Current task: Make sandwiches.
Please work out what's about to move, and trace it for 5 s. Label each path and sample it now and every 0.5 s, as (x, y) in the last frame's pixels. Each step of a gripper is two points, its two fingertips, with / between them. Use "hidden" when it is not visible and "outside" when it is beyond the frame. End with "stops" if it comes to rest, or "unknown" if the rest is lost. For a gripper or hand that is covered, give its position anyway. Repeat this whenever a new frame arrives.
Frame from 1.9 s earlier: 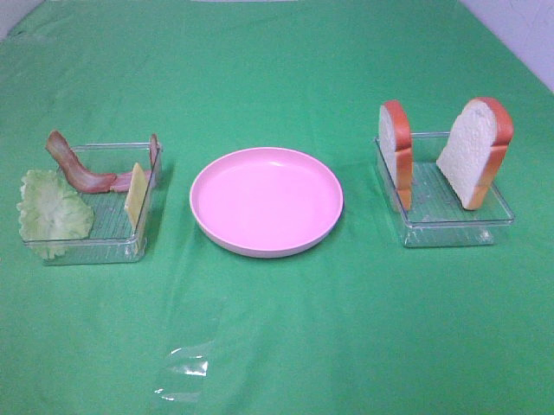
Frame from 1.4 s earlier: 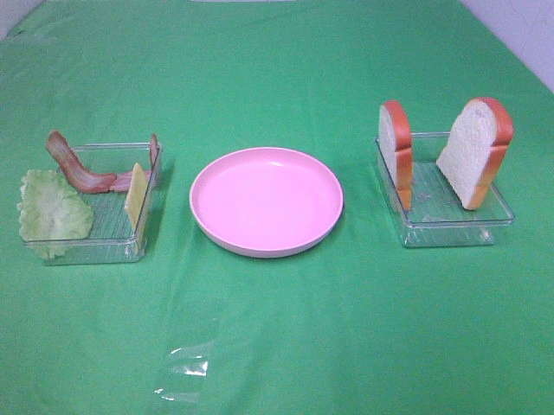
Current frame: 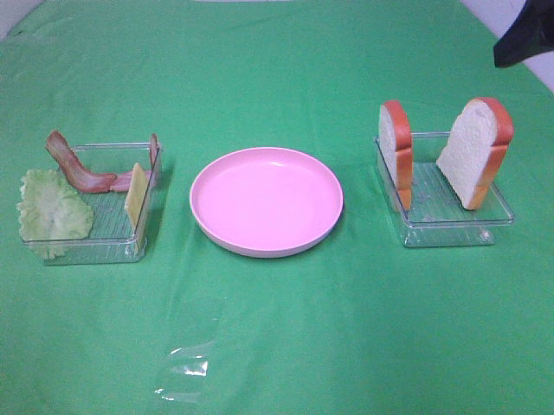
white bread slice: (396, 154) (396, 154) (396, 154) (396, 154) (399, 155) (406, 156) (409, 153) (425, 125) (358, 94) (301, 95) (278, 131)
right gripper: (496, 66)/(552, 64) (404, 43)/(484, 36) (371, 103)/(443, 95) (360, 136)/(424, 126) (389, 142)/(417, 132) (403, 143)/(426, 131) (407, 140)/(430, 127) (424, 110)/(450, 97) (363, 77)/(390, 64) (308, 75)/(335, 64) (283, 113)/(308, 102)

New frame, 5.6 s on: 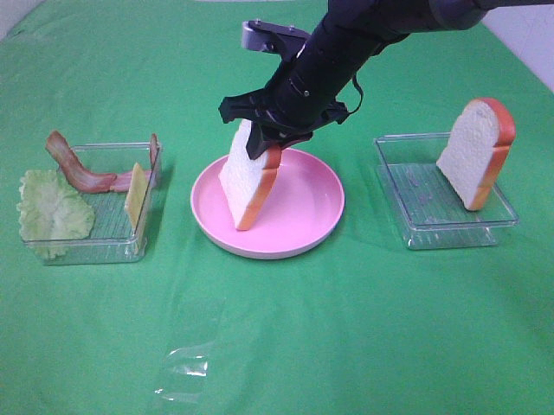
white bread slice: (250, 174) (267, 194) (273, 201) stops
right gripper: (253, 158)/(275, 148) (282, 143)/(337, 117) (323, 151)/(392, 116) outside outside outside outside outside outside outside outside

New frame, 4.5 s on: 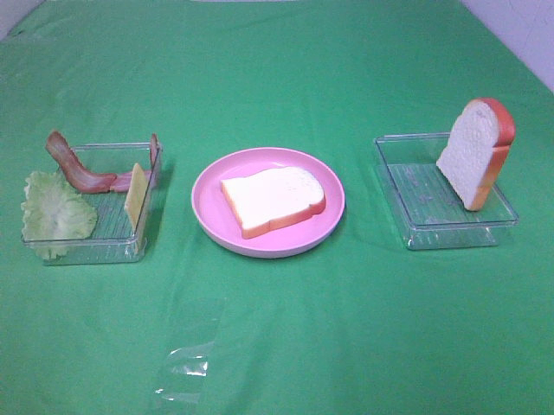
green lettuce leaf: (56, 215) (56, 215) (56, 215) (56, 215) (56, 215) (56, 215) (56, 215) (56, 215) (57, 215) (61, 208) (73, 167)
left gripper: outside outside outside outside (0, 174)/(51, 166) (0, 183)/(71, 177) (0, 197)/(77, 197) (7, 201)/(68, 205) (25, 202)/(43, 204) (35, 192)/(47, 195) (49, 149)/(61, 152)

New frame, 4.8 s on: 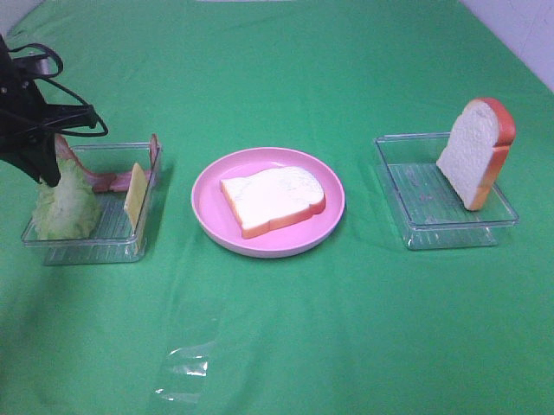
green lettuce leaf: (66, 201) (85, 118) (166, 52) (281, 98) (314, 169) (280, 190) (278, 191) (271, 193) stops
left gripper: (42, 183)/(54, 186) (60, 98)/(73, 100) (144, 33)/(155, 33) (266, 85)/(275, 85) (300, 156)/(309, 156) (249, 180)/(259, 182) (247, 180)/(262, 181) (224, 161)/(294, 165) (207, 119)/(282, 133) (129, 57)/(212, 64) (44, 69)/(121, 68)

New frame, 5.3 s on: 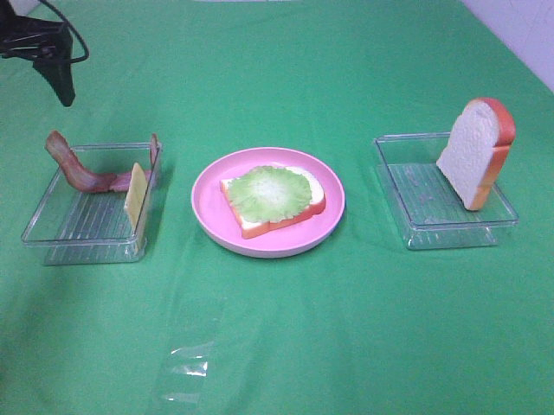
bacon strip: (76, 169) (76, 169) (76, 169) (77, 169) (77, 170) (81, 165) (97, 137) (112, 110) (225, 84) (294, 112) (294, 156)
left gripper: (0, 111)/(68, 106) (0, 125)/(65, 120) (5, 151)/(85, 142) (23, 152)/(77, 146) (41, 153)/(69, 150) (59, 147)/(67, 147) (78, 118)/(86, 118) (96, 89)/(105, 89) (209, 64)/(218, 64) (284, 93)/(293, 92) (277, 146)/(286, 146)

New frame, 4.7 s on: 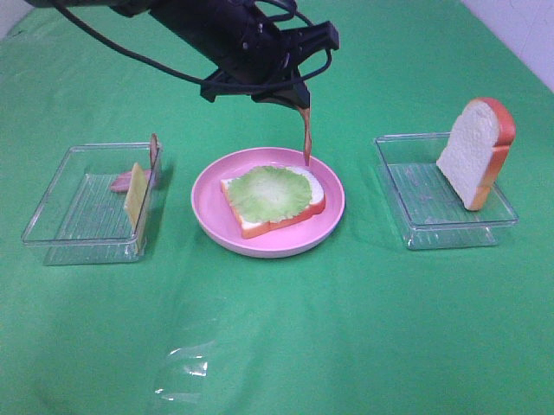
bacon strip: (306, 129) (288, 169) (280, 182) (277, 182) (273, 187) stops
left gripper: (299, 109)/(307, 108) (267, 164)/(275, 164) (241, 180)/(278, 181) (218, 166)/(291, 168) (194, 110)/(271, 120) (138, 60)/(219, 68) (71, 52)/(157, 54) (53, 58)/(139, 57) (67, 87)/(149, 82) (89, 128)/(166, 121) (101, 152)/(174, 142)

